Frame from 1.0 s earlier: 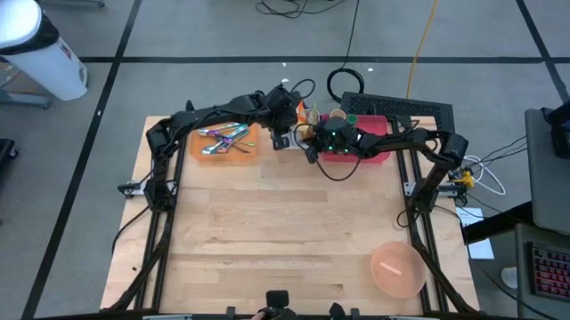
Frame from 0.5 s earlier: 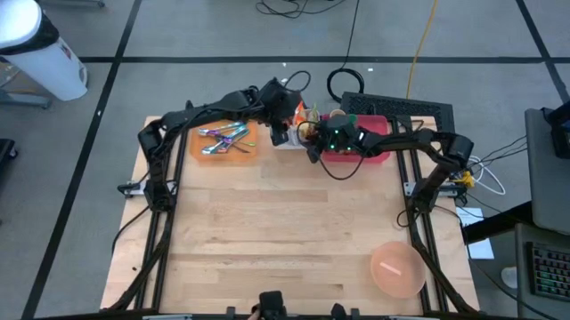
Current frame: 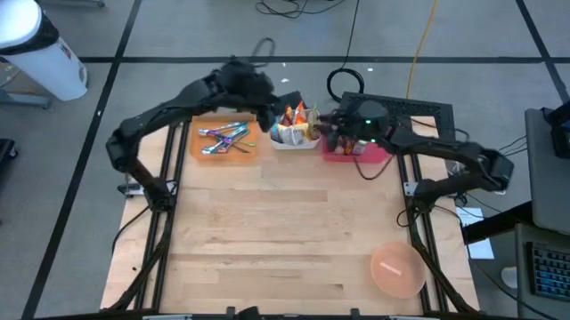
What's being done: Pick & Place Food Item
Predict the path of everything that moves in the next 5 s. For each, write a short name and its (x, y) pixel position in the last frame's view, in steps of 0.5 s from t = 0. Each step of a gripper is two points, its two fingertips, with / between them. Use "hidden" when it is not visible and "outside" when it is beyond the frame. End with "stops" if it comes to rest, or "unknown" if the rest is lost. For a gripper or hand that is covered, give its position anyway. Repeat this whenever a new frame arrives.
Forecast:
robot's left gripper: (282, 103)/(286, 113) (254, 100)/(258, 107) (216, 108)/(219, 115) (204, 124)/(205, 129) (205, 130)/(207, 135) (208, 131)/(210, 136) (204, 127)/(208, 132) (202, 127)/(206, 132) (207, 134)/(212, 138) stops
robot's right gripper: (312, 125)/(317, 118) (349, 117)/(354, 110) (373, 120)/(378, 116) (382, 128)/(385, 126) (369, 138)/(372, 136) (364, 149)/(367, 147) stops

